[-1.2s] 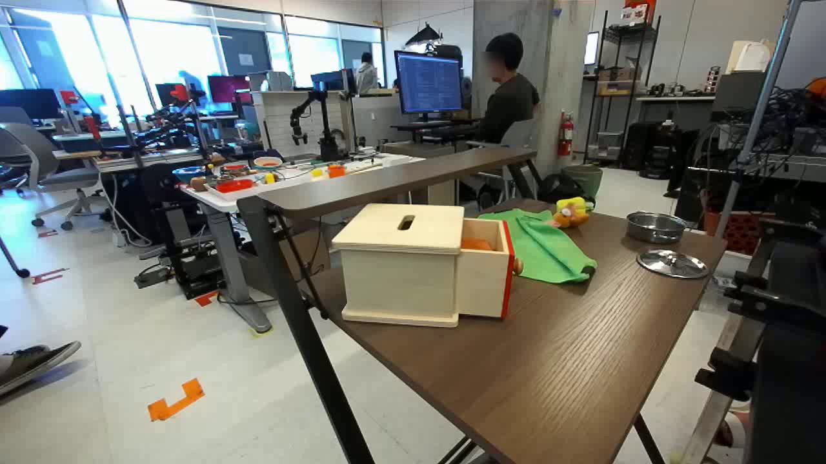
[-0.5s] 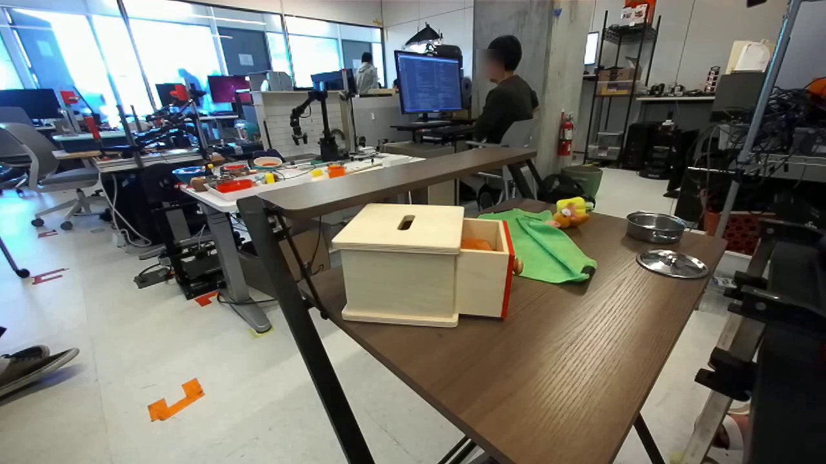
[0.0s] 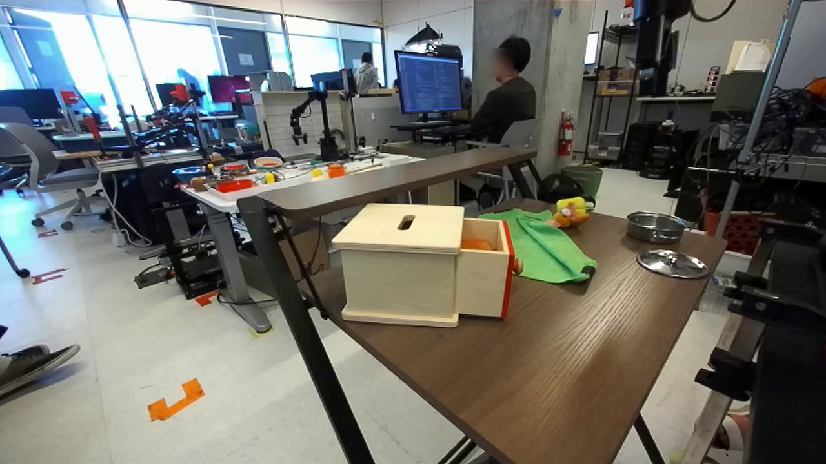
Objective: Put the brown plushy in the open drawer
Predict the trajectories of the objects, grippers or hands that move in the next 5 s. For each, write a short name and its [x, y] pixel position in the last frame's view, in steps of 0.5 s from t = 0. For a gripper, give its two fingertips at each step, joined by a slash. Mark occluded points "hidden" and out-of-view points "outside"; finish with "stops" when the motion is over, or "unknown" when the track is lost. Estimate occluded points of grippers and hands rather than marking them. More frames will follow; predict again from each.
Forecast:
brown plush toy: [569, 217] [569, 217] [569, 217] [569, 217] [569, 217] [569, 217] [569, 217] [569, 216] [567, 215] [557, 205] [533, 178]
gripper: [658, 98]/[647, 99] [627, 158]/[614, 165] [628, 163]/[614, 170] [626, 181]/[611, 190] [610, 196]/[592, 207] [600, 202]/[579, 213] [588, 203]/[567, 214] [583, 207]/[562, 218] [576, 219]/[564, 225] [569, 209]/[565, 211] [551, 177]/[547, 179]

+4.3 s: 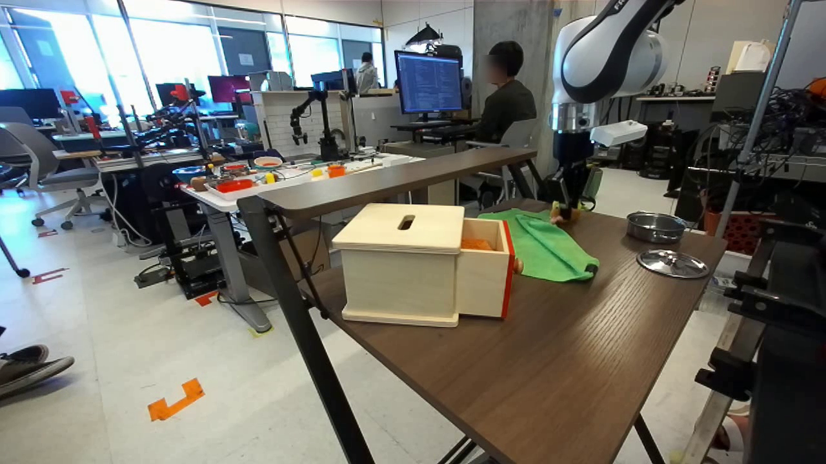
brown plush toy: [565, 214] [541, 187] [516, 160] [484, 174] [466, 187] [462, 198] [461, 198] [472, 205] [487, 213] [490, 220] [487, 225]
gripper: [572, 216]/[566, 219] [560, 188]/[557, 190] [521, 164]/[518, 165] [485, 175]/[482, 177] [471, 190]/[469, 192] [467, 201]/[466, 204] [466, 202]/[465, 204] [475, 207]/[475, 210] [493, 215]/[493, 219] [496, 218]/[497, 221] [491, 225]/[492, 228]

